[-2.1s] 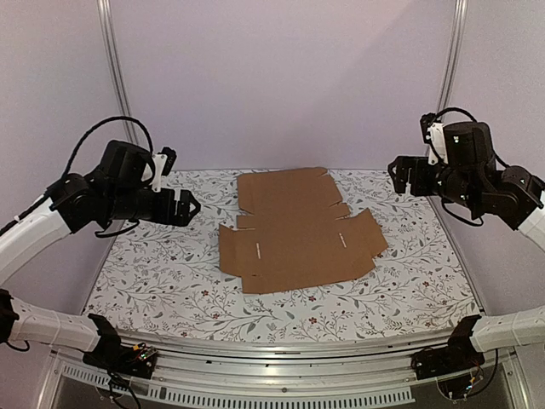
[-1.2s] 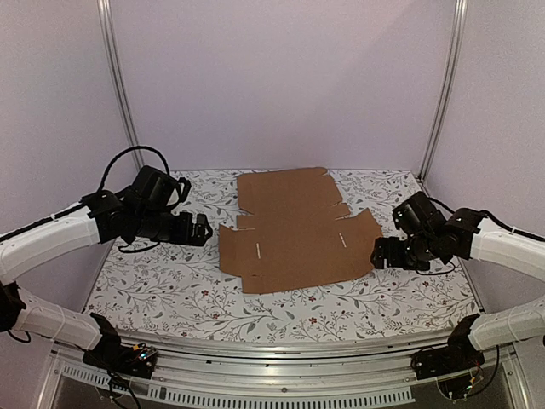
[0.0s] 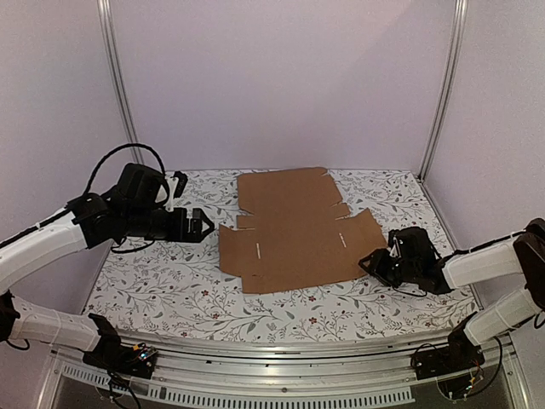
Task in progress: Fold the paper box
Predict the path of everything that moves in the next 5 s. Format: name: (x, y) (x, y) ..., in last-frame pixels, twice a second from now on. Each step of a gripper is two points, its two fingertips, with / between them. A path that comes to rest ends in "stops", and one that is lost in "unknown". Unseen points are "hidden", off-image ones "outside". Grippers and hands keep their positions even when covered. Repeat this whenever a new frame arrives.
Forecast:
brown cardboard box blank: (295, 233) (293, 232) (286, 231) (271, 245) (275, 261) (272, 285) (271, 281) (270, 280) (268, 279) (269, 278) (270, 272)
robot's left gripper: (183, 227)/(213, 228) (182, 225)/(212, 225) (175, 201)/(205, 203) (190, 188)/(220, 193) (228, 174)/(254, 190) (244, 155)/(265, 178) (263, 154)/(271, 191) (292, 151)/(295, 186) (303, 156)/(303, 180) (301, 172)/(300, 179) (298, 177)/(298, 177)
robot's right gripper: (360, 262)/(369, 269) (362, 265)/(363, 265) (356, 245)/(357, 245) (356, 236)/(356, 236) (358, 227)/(358, 227) (355, 228)/(355, 228) (359, 216)/(359, 215) (354, 214)/(354, 214) (350, 212)/(350, 212) (350, 212)/(350, 212) (349, 208)/(350, 198)

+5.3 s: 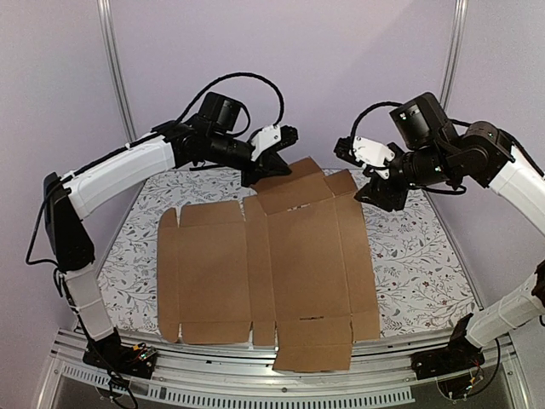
brown cardboard box blank: (271, 268) (282, 268) (288, 273) (286, 276) (283, 280) (281, 281) (284, 282) (288, 281) (292, 283) (290, 289) (290, 283)
robot's left gripper: (288, 171)/(288, 171) (273, 157)/(273, 157) (255, 184)/(255, 184) (238, 198)/(238, 198) (231, 202)/(231, 202) (228, 203)/(228, 203) (215, 197)/(217, 198) (210, 189)/(217, 191) (191, 183)/(209, 185) (204, 170)/(212, 168) (224, 190)/(224, 190)
robot's right gripper: (357, 197)/(365, 175) (372, 183)/(391, 167) (366, 184)/(386, 173) (349, 196)/(364, 189) (341, 210)/(348, 206) (341, 217)/(341, 217) (338, 218)/(338, 218) (340, 217)/(340, 217) (341, 212)/(341, 212) (326, 215)/(326, 215) (324, 211)/(324, 210)

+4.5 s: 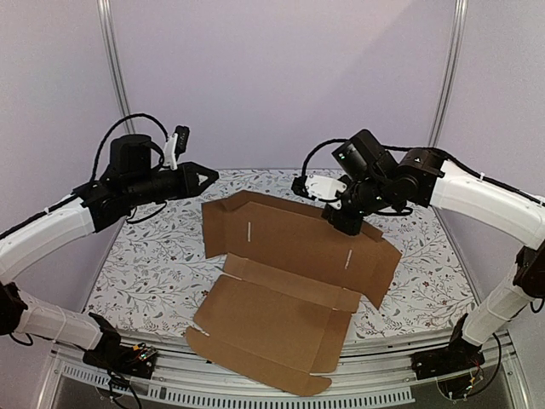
brown cardboard box blank: (290, 290) (289, 283) (281, 281) (276, 281) (275, 286) (271, 289) (269, 292) (268, 294) (268, 295) (271, 299) (271, 302)
robot's left gripper: (214, 176)/(217, 175) (226, 192)/(226, 192) (245, 203)/(245, 203) (242, 205)/(242, 205) (223, 231)/(224, 231) (218, 247)/(218, 247) (213, 251)/(213, 251) (215, 255)/(215, 255) (213, 255)/(213, 255) (217, 260)/(217, 260) (228, 259)/(228, 259)
robot's right gripper: (325, 216)/(325, 215) (323, 209)/(323, 209) (316, 210)/(317, 210) (318, 213)/(318, 213) (321, 217)/(321, 217) (323, 223)/(324, 223) (322, 225)/(322, 225) (322, 225)/(322, 225) stops

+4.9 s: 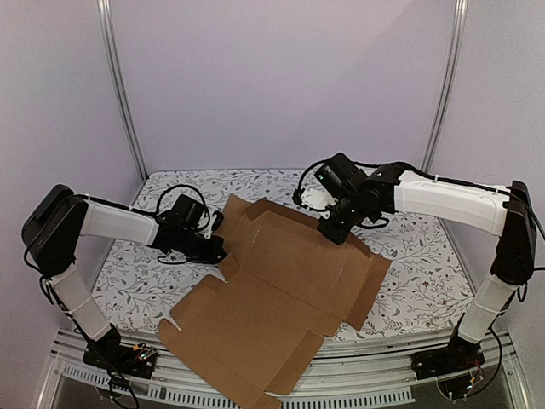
brown cardboard box blank: (271, 302) (271, 302) (270, 302) (270, 302) (278, 305) (286, 311) (285, 316) (286, 302) stops
robot's left gripper: (227, 258)/(227, 258) (232, 260)/(232, 260) (238, 272)/(238, 272) (238, 269)/(238, 269) (212, 221)/(212, 221) (187, 220)/(187, 220) (201, 242)/(201, 242) (204, 240)/(204, 240) (200, 236)/(200, 236) (215, 249)/(215, 249) (220, 241)/(220, 241)
robot's right gripper: (325, 228)/(325, 228) (325, 228)/(325, 228) (326, 229)/(326, 229) (326, 230)/(326, 230) (324, 230)/(324, 230) (319, 230)/(319, 230) (317, 241)/(317, 241) (314, 227)/(314, 227) (310, 230)/(310, 230) (314, 233)/(314, 232) (315, 232)/(315, 232)

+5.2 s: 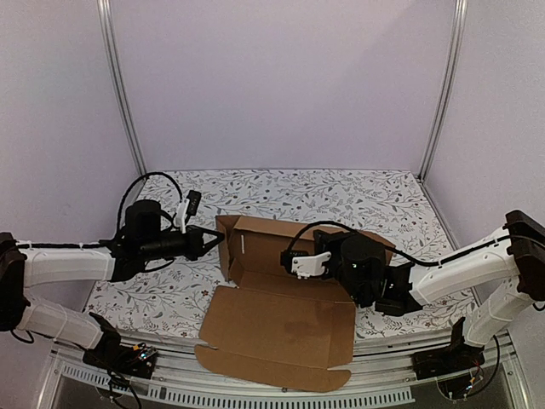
robot's left gripper: (223, 237)/(223, 237) (219, 239)/(219, 239) (207, 228)/(207, 228) (218, 230)/(218, 230) (219, 234)/(219, 234) (223, 245)/(223, 245) (220, 254)/(222, 255) (220, 256)/(226, 258) (225, 254)/(234, 258) (228, 252)/(239, 258) (229, 252)/(231, 253)
robot's right gripper: (315, 233)/(315, 233) (314, 233)/(314, 233) (313, 235)/(313, 235) (312, 235)/(312, 235) (310, 233)/(310, 233) (307, 237)/(307, 237) (306, 239)/(307, 238) stops

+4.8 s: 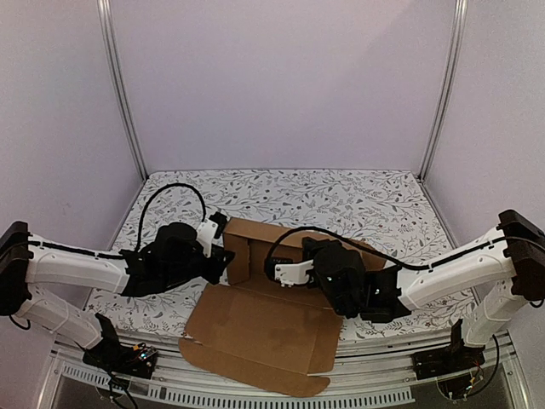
brown cardboard box blank: (278, 305) (278, 306) (276, 308) (287, 313) (294, 314) stops
robot's left gripper: (228, 252)/(234, 255) (230, 251)/(231, 252) (237, 248)/(237, 248) (254, 247)/(254, 248) (275, 244)/(275, 245) (278, 244)/(279, 245) (279, 246)/(279, 246) (274, 246)/(281, 254) (277, 244)/(284, 251) (283, 242)/(290, 251) (288, 245)/(294, 254)
robot's right gripper: (304, 241)/(304, 241) (303, 245)/(303, 243) (283, 261)/(286, 236) (290, 228)/(302, 199) (300, 202)/(307, 196) (290, 206)/(290, 206) (280, 218)/(281, 217) (277, 220)/(277, 220) (278, 221)/(278, 221) (282, 223)/(282, 223) (284, 223)/(284, 223)

